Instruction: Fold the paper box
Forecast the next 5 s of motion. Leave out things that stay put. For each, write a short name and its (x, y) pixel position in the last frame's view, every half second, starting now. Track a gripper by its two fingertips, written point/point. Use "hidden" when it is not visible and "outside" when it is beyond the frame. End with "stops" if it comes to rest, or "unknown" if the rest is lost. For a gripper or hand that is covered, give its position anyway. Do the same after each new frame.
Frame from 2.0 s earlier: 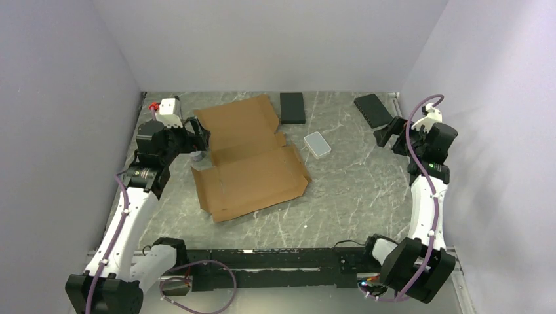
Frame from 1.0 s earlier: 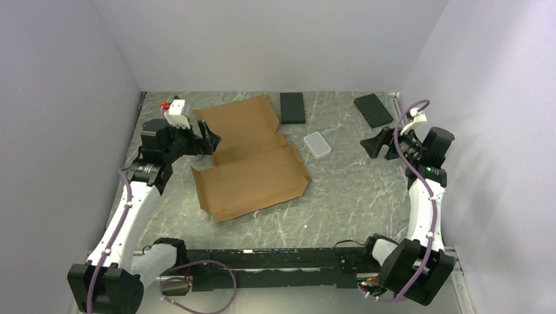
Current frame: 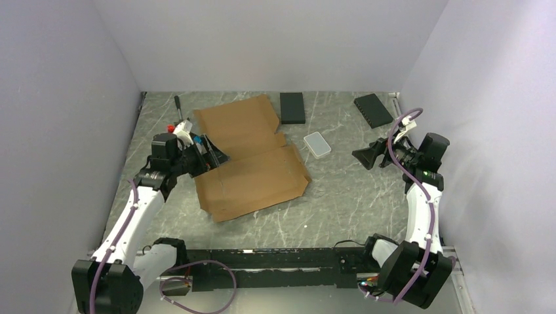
brown cardboard box: (248, 158) (248, 158) (248, 158) (248, 158) (248, 158) (249, 158) (249, 157) (249, 153) (251, 139) (259, 139) (267, 141)
robot's left gripper: (212, 166)/(229, 158) (197, 155)/(218, 148) (203, 145)/(218, 138) (191, 139)/(201, 131) (200, 138)/(207, 132) (202, 139)/(205, 135) (205, 136)/(205, 136) (204, 130)/(204, 130) (208, 116)/(208, 116) (224, 116)/(224, 116) (230, 120)/(230, 120)
robot's right gripper: (354, 151)/(370, 144) (352, 152)/(368, 143) (350, 152)/(365, 144) (348, 153)/(362, 144) (347, 154)/(362, 145) (347, 154)/(361, 146) (347, 154)/(361, 146) (346, 155)/(361, 146) (345, 155)/(359, 146) (327, 162)/(340, 151) (332, 142)/(344, 124)

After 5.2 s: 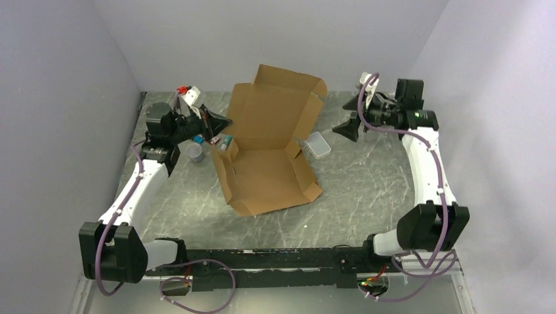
brown cardboard box: (269, 141) (276, 146) (280, 150) (282, 153) (282, 155) (284, 155) (305, 146) stops
robot's left gripper: (232, 121)/(232, 121) (240, 125)/(240, 125) (244, 129)/(244, 129) (246, 130)/(246, 130) (246, 130)/(246, 130) (234, 116)/(246, 131) (205, 122)/(226, 129) (224, 166)/(238, 162) (241, 166)/(256, 162) (239, 168)/(251, 167) (285, 175)/(286, 176)
robot's right gripper: (332, 129)/(342, 108) (318, 107)/(326, 79) (313, 109)/(319, 81) (309, 115)/(312, 88) (308, 107)/(308, 101) (323, 115)/(323, 114) (356, 135)/(356, 135) (353, 144)/(354, 143) stops

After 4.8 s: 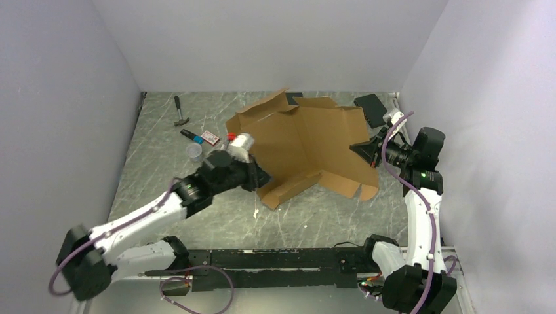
robot's left gripper: (271, 176)/(272, 176) (289, 181)/(289, 181) (305, 200)/(305, 200) (307, 203)/(307, 204) (303, 202)/(304, 203) (307, 207)/(308, 208) (308, 215)/(310, 217) (268, 172)/(287, 183) (232, 181)/(250, 179) (247, 171)/(247, 171) (256, 159)/(256, 159)
robot's right gripper: (351, 145)/(352, 145) (351, 146)/(351, 146) (351, 145)/(351, 145) (355, 138)/(355, 137) (353, 133)/(353, 133) (352, 134)/(353, 134) (351, 139)/(351, 139) (352, 146)/(352, 146) (352, 146)/(352, 146) (351, 147)/(351, 147) (348, 149)/(348, 148)

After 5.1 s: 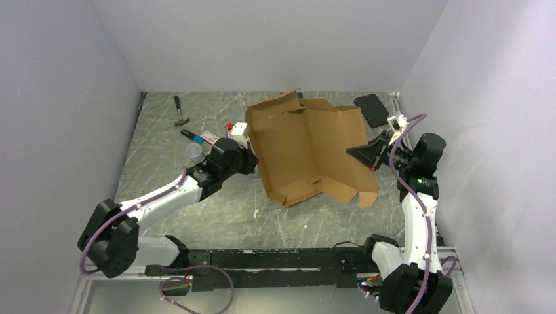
robot's left gripper: (258, 159)/(258, 159) (262, 155)/(268, 155) (243, 147)/(256, 146) (203, 147)/(215, 138) (224, 136)/(228, 127) (243, 134)/(245, 127) (247, 138)/(251, 133) (255, 135)/(255, 135) (238, 138)/(252, 135) (233, 154)/(242, 152) (246, 155)/(249, 154)

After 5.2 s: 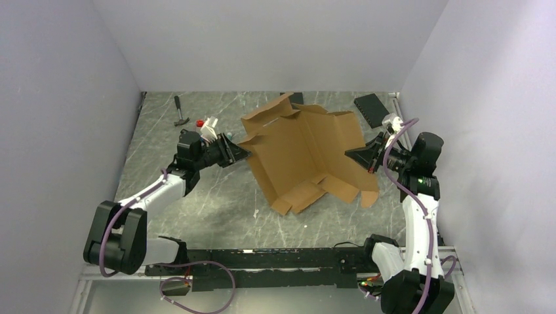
brown cardboard box: (307, 154) (307, 144) (307, 135) (307, 136) (304, 138) (301, 138) (301, 139) stops
robot's left gripper: (248, 154)/(251, 153) (251, 140)/(253, 140) (253, 132)/(254, 132) (251, 136)/(263, 132) (243, 135)/(261, 131) (215, 119)/(233, 118) (216, 92)/(235, 104) (247, 81)/(258, 99) (258, 96)/(258, 97) (257, 104)/(257, 104) (261, 113)/(261, 113)
robot's right gripper: (346, 151)/(346, 151) (345, 144)/(345, 144) (343, 133)/(343, 133) (342, 137)/(342, 136) stops

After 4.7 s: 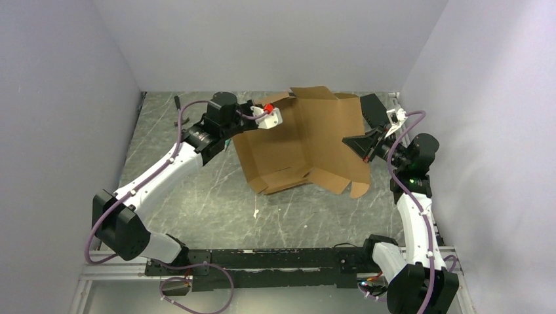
robot's left gripper: (257, 108)/(257, 108) (261, 114)/(261, 114) (262, 118)/(262, 118) (265, 119)/(266, 128) (234, 103)/(255, 122) (215, 168)/(229, 165) (225, 154)/(226, 154) (237, 147)/(237, 147) (240, 143)/(241, 143) (239, 142)/(242, 141) (228, 138)/(231, 134)

